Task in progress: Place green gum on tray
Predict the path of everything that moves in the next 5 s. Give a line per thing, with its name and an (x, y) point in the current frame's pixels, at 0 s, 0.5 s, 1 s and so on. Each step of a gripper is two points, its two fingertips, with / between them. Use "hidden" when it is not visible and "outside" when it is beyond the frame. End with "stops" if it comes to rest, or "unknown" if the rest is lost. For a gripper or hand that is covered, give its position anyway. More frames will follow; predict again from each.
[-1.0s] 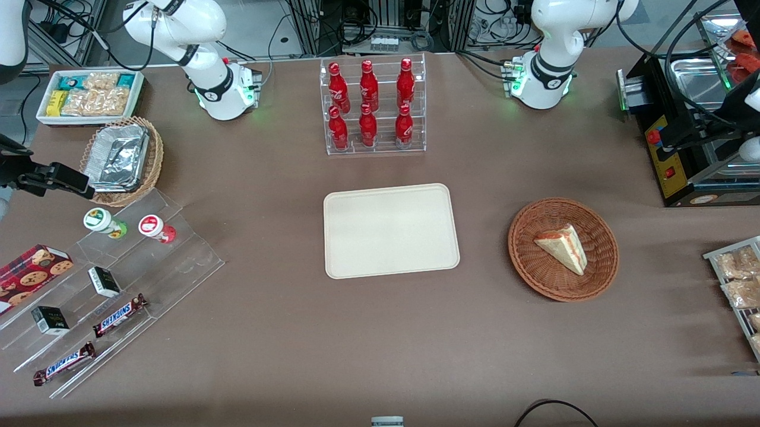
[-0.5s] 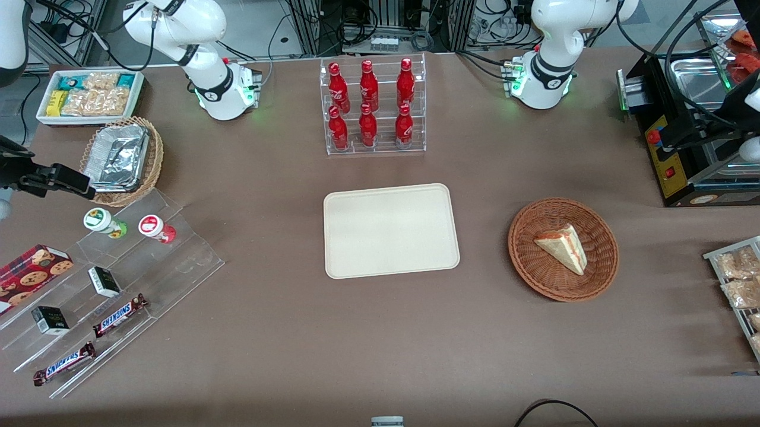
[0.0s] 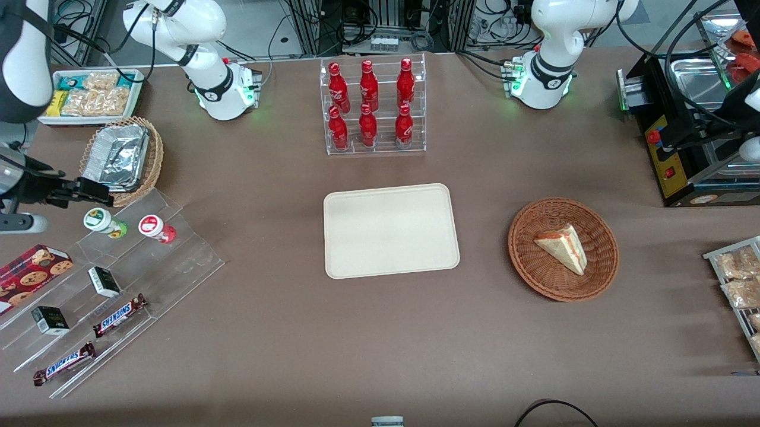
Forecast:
green gum bottle with white lid: (104, 223) (104, 223) (104, 223) (104, 223) (104, 223) (104, 223) (104, 223) (104, 223) (104, 223) (112, 224) (171, 218)
gripper: (70, 204)/(112, 203) (90, 218)/(128, 206) (73, 228)/(109, 207) (68, 233)/(102, 209) (74, 238)/(106, 214) (80, 238)/(112, 215) (83, 234)/(114, 212) (87, 230)/(113, 211) (92, 229)/(111, 215) (96, 229)/(117, 214) (154, 220)/(177, 208)

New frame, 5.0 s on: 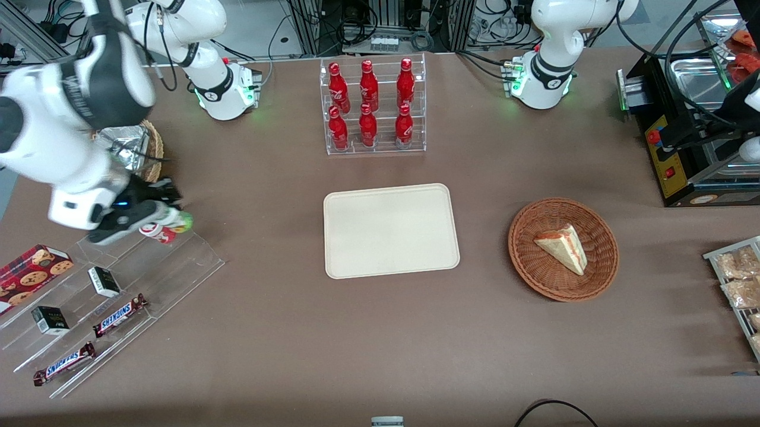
green gum bottle with white lid: (172, 218) (271, 211) hidden hidden hidden hidden hidden hidden hidden (388, 223) (388, 223)
gripper: (156, 220)/(179, 208) (257, 206)/(281, 200) (341, 214)/(362, 211) (369, 220)/(389, 217) (377, 219)/(397, 216) (380, 222)/(399, 219) (374, 224)/(402, 220) (350, 227)/(384, 225) (258, 186)/(298, 186) (142, 175)/(182, 177) (95, 188)/(138, 190)

